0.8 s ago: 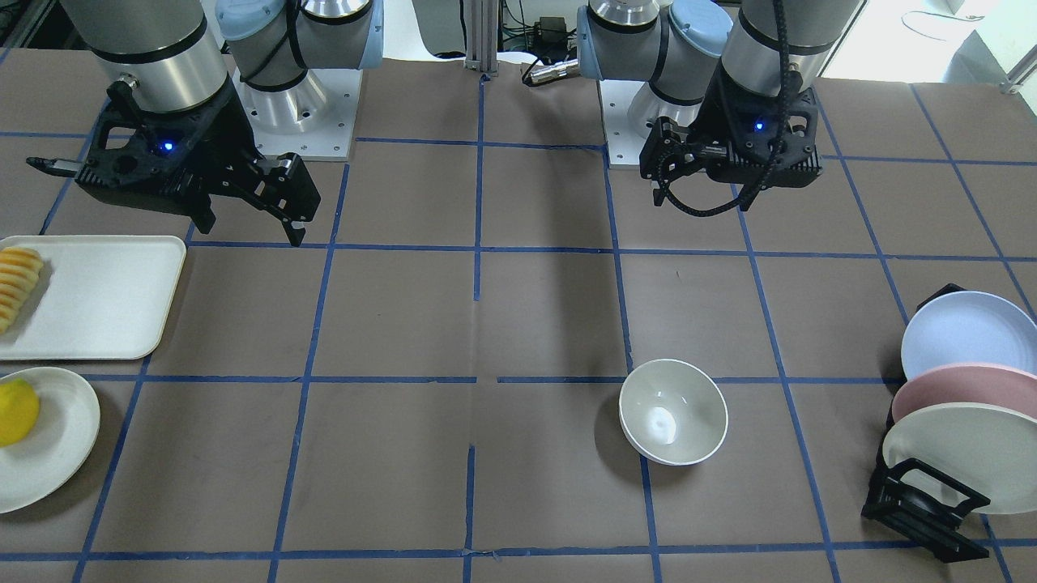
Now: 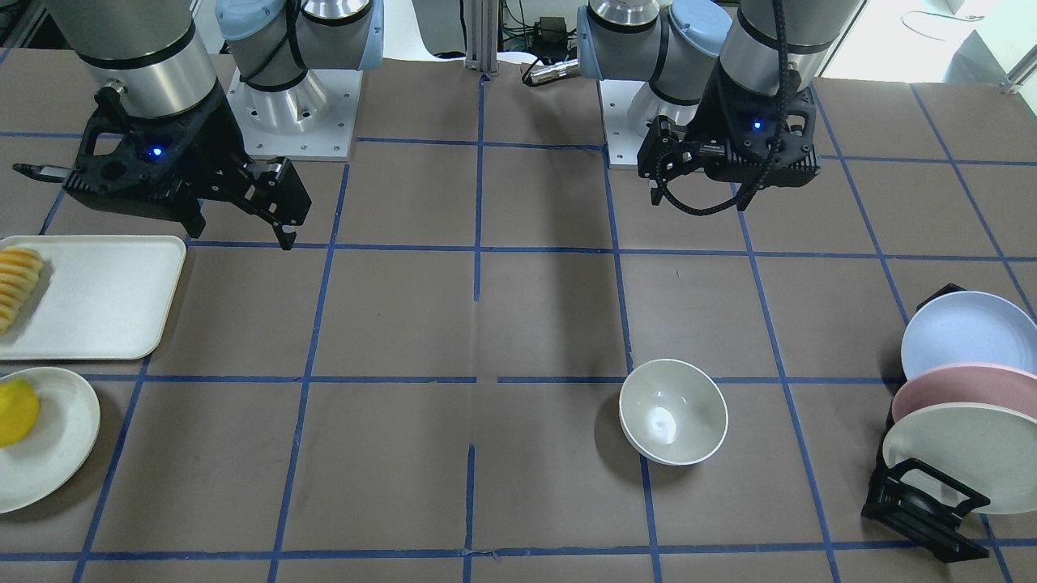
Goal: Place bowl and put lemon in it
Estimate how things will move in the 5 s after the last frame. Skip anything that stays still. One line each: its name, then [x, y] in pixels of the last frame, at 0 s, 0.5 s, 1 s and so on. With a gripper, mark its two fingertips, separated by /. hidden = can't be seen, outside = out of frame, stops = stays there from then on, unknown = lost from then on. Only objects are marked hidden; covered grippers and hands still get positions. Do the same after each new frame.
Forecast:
white bowl: [672, 411] [672, 411] [672, 411] [672, 411] [672, 411] [672, 411] [672, 411] [672, 411] [672, 411] [671, 416] [646, 419]
yellow lemon: [13, 413] [13, 413] [13, 413] [13, 413] [13, 413] [7, 411] [2, 408] [80, 352] [157, 295] [241, 259] [319, 266]
robot's left gripper: [734, 207]/[657, 201] [734, 206]/[657, 201] [733, 207]/[656, 202] [737, 213]/[660, 209] [739, 214]/[663, 210] [778, 251]/[702, 248] [817, 345]/[746, 337] [775, 414]/[714, 402] [746, 438]/[695, 427] [709, 438]/[698, 436] [699, 436]/[699, 436]
robot's right gripper: [286, 244]/[204, 233] [113, 267]/[27, 257] outside [25, 399]/outside [52, 413]/outside [60, 415]/[4, 418] [30, 415]/outside [12, 344]/outside [129, 266]/[79, 262] [305, 266]/[257, 258] [359, 273]/[312, 263]

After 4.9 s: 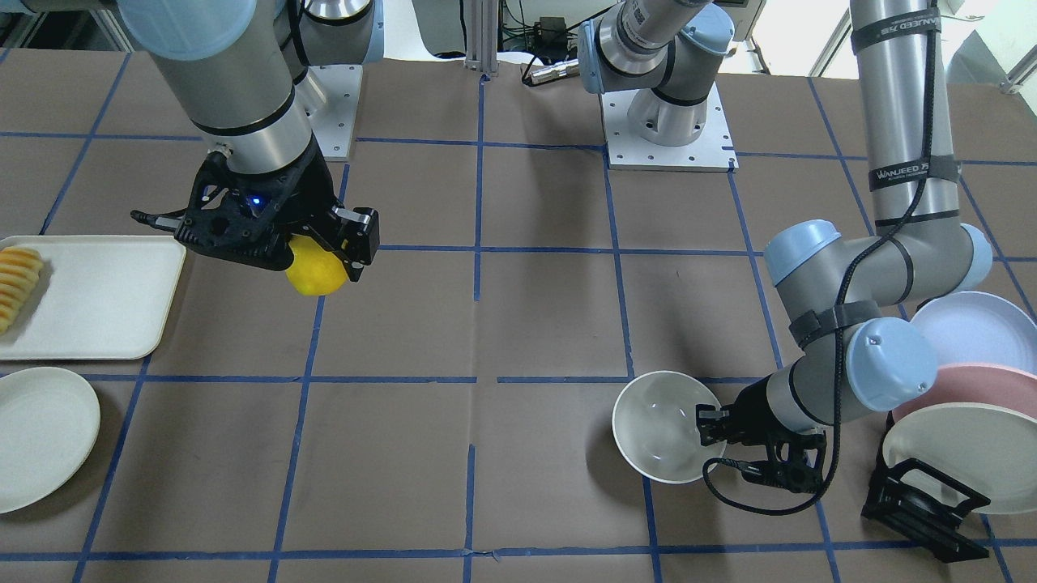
white bowl: [668, 426] [571, 394] [484, 364] [478, 365] stops
yellow lemon: [318, 266] [323, 266] [331, 269] [369, 289] [405, 310] [437, 337] [468, 364] [468, 369] stops
robot's left gripper: [705, 438]/[705, 438] [621, 409]/[621, 409] [508, 376]/[508, 376] [500, 376]/[500, 376] [525, 386]/[514, 384] [581, 377]/[528, 373] [693, 344]/[623, 339] [747, 267]/[669, 263] [743, 226]/[665, 221] [741, 212]/[664, 207] [736, 203]/[660, 197]
robot's right gripper: [356, 273]/[310, 263] [361, 271]/[315, 261] [381, 276]/[336, 265] [403, 279]/[358, 269] [437, 314]/[393, 308] [482, 341]/[440, 339] [490, 355]/[451, 355] [493, 372]/[456, 372] [499, 371]/[441, 371] [464, 328]/[395, 327] [366, 228]/[292, 217]

